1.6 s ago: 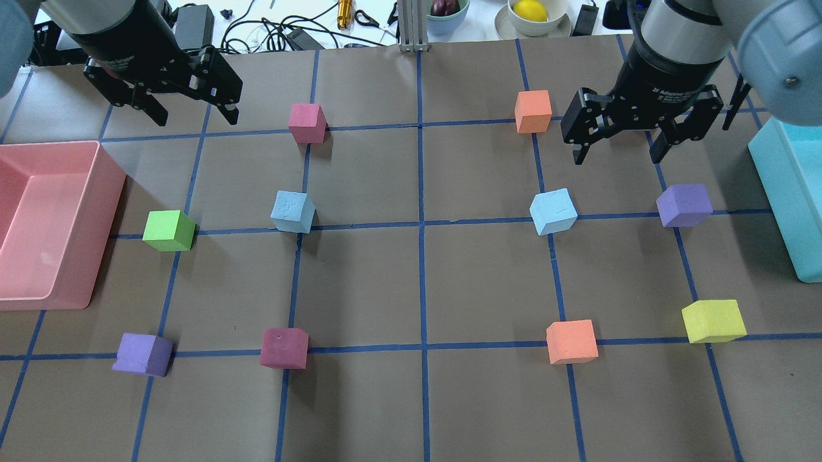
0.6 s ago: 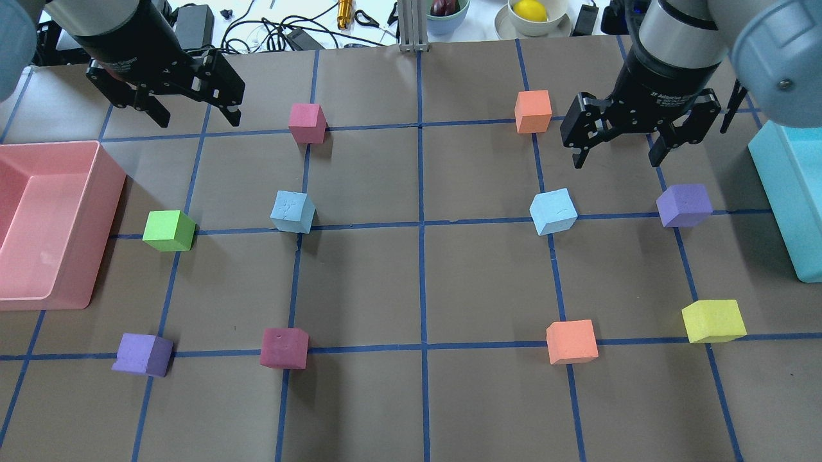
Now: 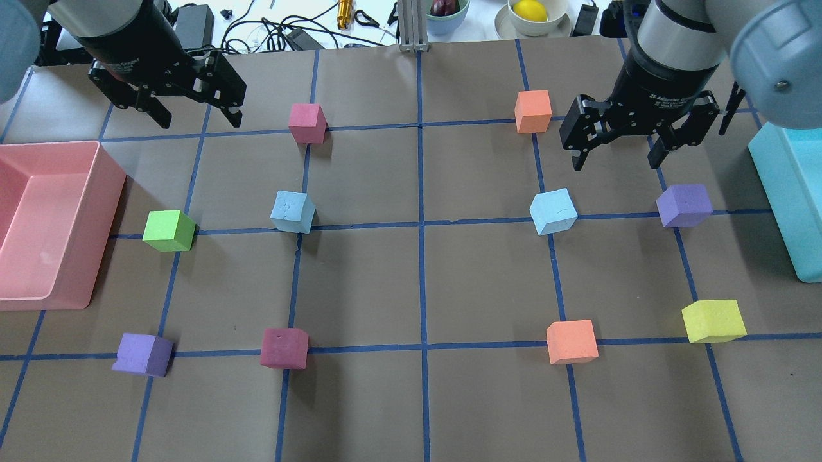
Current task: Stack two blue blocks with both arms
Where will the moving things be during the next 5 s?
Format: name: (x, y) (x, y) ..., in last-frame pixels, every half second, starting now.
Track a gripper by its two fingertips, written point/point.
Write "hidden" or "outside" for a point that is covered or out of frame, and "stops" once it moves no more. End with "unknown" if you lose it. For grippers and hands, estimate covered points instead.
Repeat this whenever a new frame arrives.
light blue block: (293, 212) (293, 212) (293, 212) (293, 212) (293, 212) (293, 212) (294, 211) (295, 211) (289, 199) (284, 189) (283, 191)
light blue block: (554, 212) (554, 212) (554, 212) (554, 212) (554, 212) (554, 212) (541, 218) (513, 226) (463, 266) (428, 294) (423, 299)
robot's left gripper: (173, 124)/(237, 123) (176, 130)/(240, 129) (214, 158)/(269, 157) (253, 190)/(300, 191) (264, 200)/(309, 201) (270, 204)/(313, 205) (275, 211)/(316, 212) (284, 209)/(309, 210) (279, 196)/(304, 197) (274, 186)/(299, 187) (271, 184)/(296, 184)
robot's right gripper: (578, 165)/(648, 163) (573, 177)/(640, 176) (551, 170)/(608, 167) (538, 192)/(585, 181) (532, 211)/(575, 199) (532, 213)/(573, 202) (543, 207)/(570, 200) (507, 214)/(538, 214) (443, 258)/(473, 262) (416, 286)/(445, 288) (411, 295)/(439, 297)

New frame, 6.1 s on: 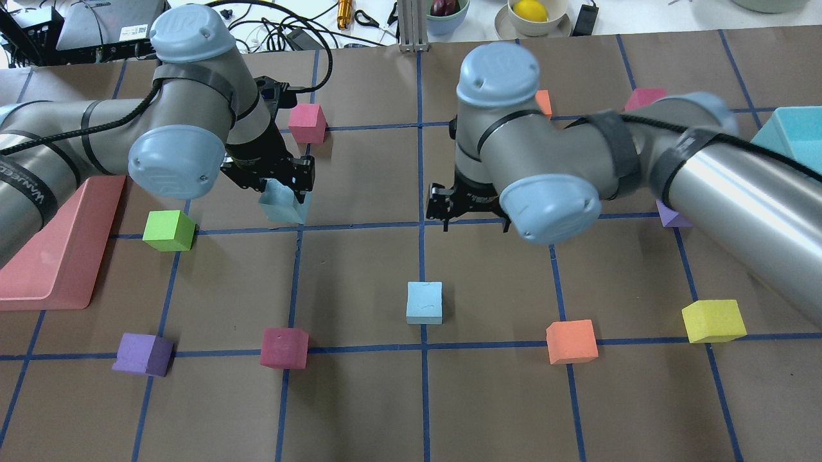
light blue block: (284, 201) (353, 232) (400, 266) (411, 287) (418, 291) stops
robot's left gripper: (276, 199)/(303, 200) (340, 225)/(369, 225) (389, 264)/(418, 264) (400, 282)/(428, 281) (405, 287)/(433, 284) (408, 292)/(437, 290) (403, 294)/(444, 290) (396, 262)/(448, 256) (321, 211)/(377, 211) (222, 160)/(284, 161) (192, 141)/(255, 144)
robot's right gripper: (450, 226)/(504, 227) (527, 165)/(588, 166) (566, 147)/(633, 147) (575, 152)/(644, 152) (579, 159)/(650, 159) (581, 162)/(652, 162) (582, 162)/(653, 162) (581, 170)/(653, 170) stops

